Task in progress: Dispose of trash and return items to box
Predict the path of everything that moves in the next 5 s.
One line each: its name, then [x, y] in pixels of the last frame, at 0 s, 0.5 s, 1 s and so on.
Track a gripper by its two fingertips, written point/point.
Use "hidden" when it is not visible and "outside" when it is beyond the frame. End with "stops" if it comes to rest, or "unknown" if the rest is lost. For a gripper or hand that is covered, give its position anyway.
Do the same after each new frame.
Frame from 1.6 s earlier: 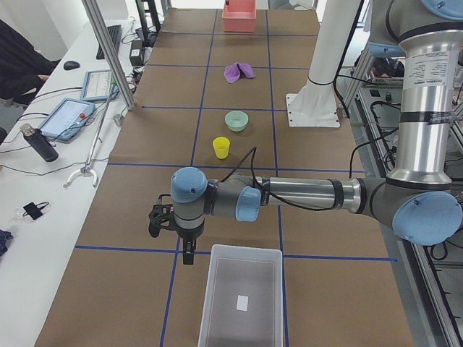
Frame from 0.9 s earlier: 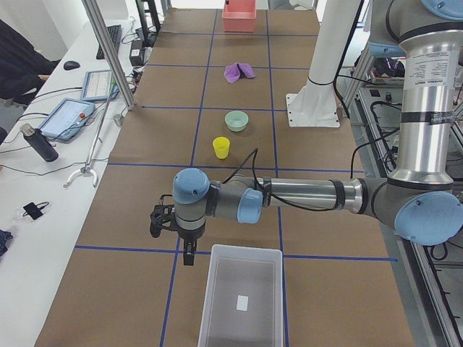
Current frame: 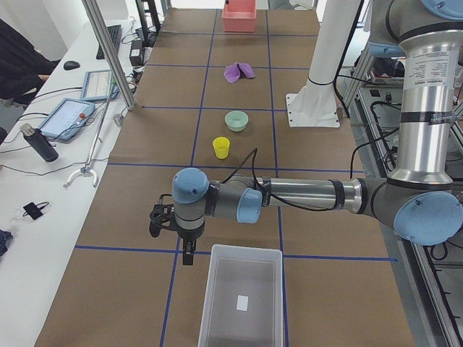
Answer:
yellow cup: [221, 147] [221, 147] [221, 147] [221, 147] [221, 147] [220, 147] [220, 147] [208, 154] [201, 175] [211, 231] hidden
robot's left gripper: [189, 260]/[192, 234] [182, 231]/[189, 207] [187, 175]/[188, 156] [207, 155]/[205, 138] [218, 155]/[217, 139] [220, 158]/[220, 146] [221, 151]/[221, 150] [215, 143]/[215, 143] [195, 176]/[196, 175] [205, 239]/[205, 239] [236, 278]/[236, 278]

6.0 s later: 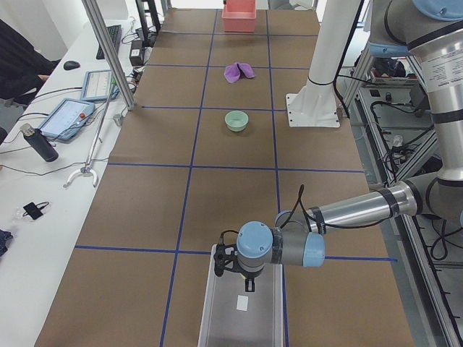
purple cloth: [239, 72] [239, 72] [239, 72] [239, 72] [239, 72] [239, 72] [239, 72] [237, 70] [233, 65] [228, 51] [223, 25]
robot's left gripper: [248, 277]/[248, 276] [244, 285]/[244, 272] [222, 271]/[227, 245] [194, 226]/[198, 201] [181, 192]/[184, 168] [184, 174]/[185, 151] [184, 170]/[185, 149] [183, 166]/[183, 144] [188, 160]/[187, 139] [200, 145]/[198, 127] [218, 129]/[216, 114]
robot's right gripper: [226, 6]/[228, 0] [226, 6]/[228, 0] [225, 6]/[227, 0] [228, 16]/[228, 11] [231, 34]/[230, 29] [230, 58]/[232, 52] [235, 70]/[237, 63] [238, 72]/[240, 66] [236, 64]/[237, 63] [230, 43]/[230, 43] [222, 14]/[222, 14]

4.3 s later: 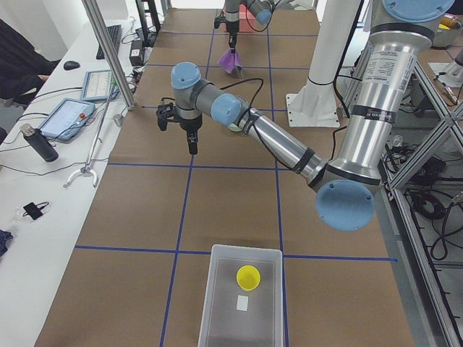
pale green bowl: [237, 121] [237, 121] [237, 121] [237, 121] [237, 121] [235, 120] [230, 114] [224, 108] [214, 105] [201, 107] [193, 126]
purple cloth: [230, 62] [225, 36] [220, 10] hidden hidden hidden hidden hidden hidden [239, 13] [239, 13]
robot's left gripper: [194, 154]/[193, 134] [211, 133]/[209, 117] [223, 132]/[220, 118] [232, 136]/[230, 123] [240, 137]/[239, 124] [238, 131]/[238, 126] [235, 123]/[235, 123] [231, 116]/[231, 116] [218, 109]/[218, 109] [208, 111]/[208, 111] [188, 128]/[188, 127]
robot's right gripper: [233, 54]/[234, 54] [224, 26]/[225, 26] outside outside outside outside outside outside outside outside outside

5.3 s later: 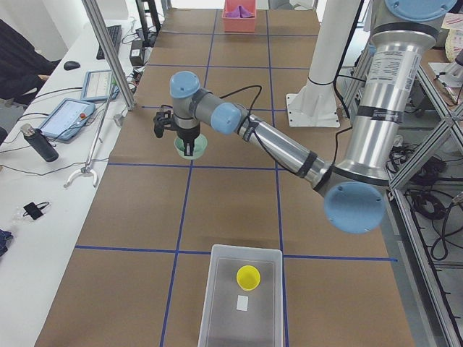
pale green bowl: [190, 145] [207, 224] hidden hidden hidden hidden [240, 327] stops
robot's left gripper: [190, 155]/[190, 155] [209, 234]/[209, 233] [231, 301]/[231, 300] [241, 335]/[241, 334] [239, 343]/[239, 343] [236, 333]/[236, 333] [243, 335]/[242, 331] [234, 341]/[231, 309] [195, 299]/[200, 267] [186, 243]/[196, 217] [194, 228]/[201, 203]

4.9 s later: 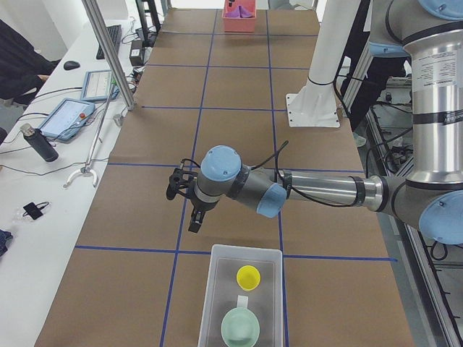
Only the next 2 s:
robot's left gripper: [192, 227]/[200, 202] [198, 240]/[205, 216] [203, 245]/[209, 221] stops

